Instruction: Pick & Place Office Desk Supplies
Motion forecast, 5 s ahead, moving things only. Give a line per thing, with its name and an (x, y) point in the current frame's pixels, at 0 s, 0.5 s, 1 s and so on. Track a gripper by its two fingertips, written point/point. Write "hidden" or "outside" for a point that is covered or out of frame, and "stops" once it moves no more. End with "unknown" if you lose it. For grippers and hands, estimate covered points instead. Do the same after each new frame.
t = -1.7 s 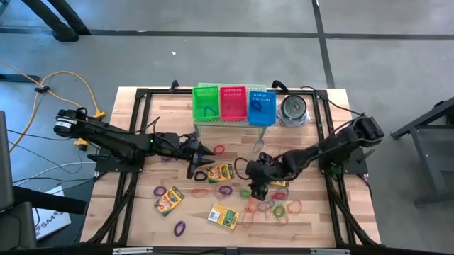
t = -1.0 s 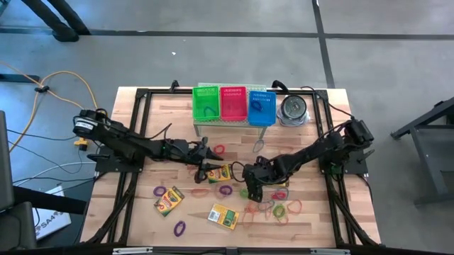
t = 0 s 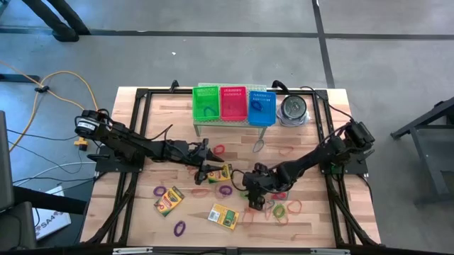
green hair tie: (245, 193) (245, 193) (245, 193) (245, 193) (245, 191) (246, 190) (247, 189) hidden hidden hidden (270, 141)
robot's right gripper: (245, 196)/(247, 184) (245, 194)/(248, 183) (245, 193)/(248, 182) (245, 197)/(247, 185) (243, 193)/(246, 181) (245, 192)/(248, 182) (248, 188)/(248, 187) (248, 184)/(248, 183) (250, 180)/(250, 179) (261, 160)/(261, 160) (270, 141)/(270, 141)

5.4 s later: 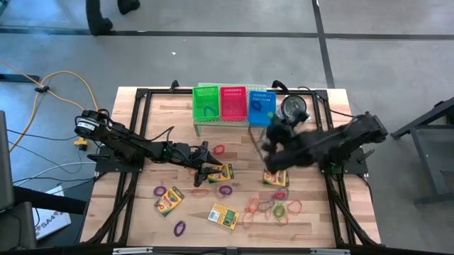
green hair tie: (271, 116) hidden (258, 96) hidden hidden hidden hidden (266, 106) stops
robot's left gripper: (223, 166)/(222, 172) (223, 166)/(222, 172) (222, 166)/(222, 173) (221, 168)/(221, 174) (222, 168)/(221, 174) (221, 168)/(221, 174) (221, 168)/(220, 174) (221, 167)/(220, 173) (221, 166)/(220, 172) (221, 167)/(218, 181) (205, 184)/(200, 198)
robot's right gripper: (273, 114)/(274, 114) (278, 86)/(279, 85) (272, 84)/(272, 84) (268, 95)/(268, 95) (265, 104)/(266, 104) (260, 106)/(266, 102) (260, 107)/(270, 101) (272, 133)/(282, 125) (277, 157)/(286, 148) (267, 162)/(275, 153) (266, 166)/(274, 156)

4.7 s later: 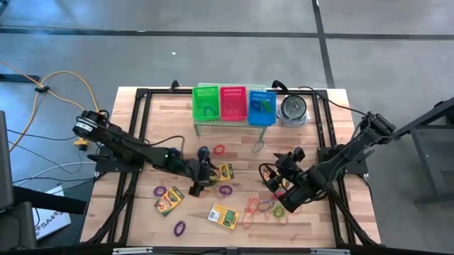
robot's left gripper: (218, 170)/(215, 184) (191, 187)/(189, 202) (183, 186)/(187, 199) (188, 185)/(193, 197) (190, 181)/(195, 193) (190, 179)/(196, 194) (176, 189)/(186, 200) (167, 191)/(178, 201) (172, 190)/(182, 202) (190, 195)/(200, 205) (198, 185)/(204, 198)

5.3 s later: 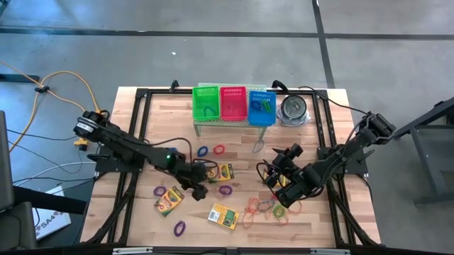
robot's left gripper: (196, 188)/(205, 197) (193, 194)/(199, 204) (192, 196)/(196, 207) (197, 203)/(194, 215) (192, 200)/(195, 211) (182, 197)/(191, 207) (181, 198)/(190, 208) (183, 201)/(186, 214) (186, 202)/(190, 215) (187, 187)/(195, 202) (159, 176)/(171, 193)

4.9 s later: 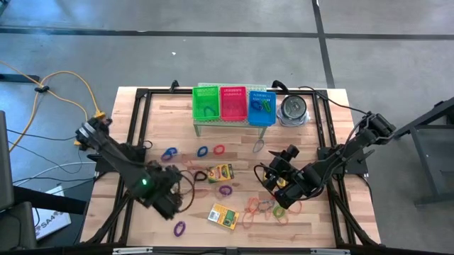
robot's left gripper: (164, 173)/(176, 191) (162, 186)/(173, 203) (180, 193)/(189, 211) (180, 196)/(190, 214) (183, 200)/(194, 217) (180, 193)/(192, 208) (182, 194)/(196, 208) (172, 190)/(182, 207) (156, 178)/(166, 195) (165, 183)/(177, 199) (168, 186)/(178, 201)

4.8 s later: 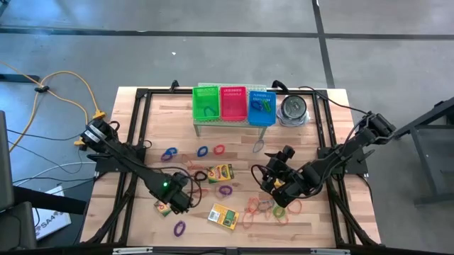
yellow crayon box: (169, 201) (169, 201) (169, 201) (169, 201) (169, 203) (173, 201) (202, 186) (221, 177) (222, 181) (221, 192) (221, 201)
robot's left gripper: (165, 186)/(176, 202) (168, 186)/(178, 200) (172, 189)/(182, 204) (169, 189)/(179, 205) (169, 195)/(178, 208) (173, 193)/(179, 202) (197, 184)/(202, 195) (229, 151)/(230, 162) (232, 167)/(226, 180) (227, 188)/(217, 201) (230, 198)/(217, 211)
robot's right gripper: (258, 164)/(264, 154) (257, 164)/(264, 154) (257, 164)/(264, 154) (257, 164)/(264, 154) (257, 164)/(264, 154) (257, 164)/(264, 154) (257, 164)/(264, 154) (256, 166)/(263, 155) (244, 176)/(249, 164) (233, 194)/(233, 179) (226, 209)/(222, 194)

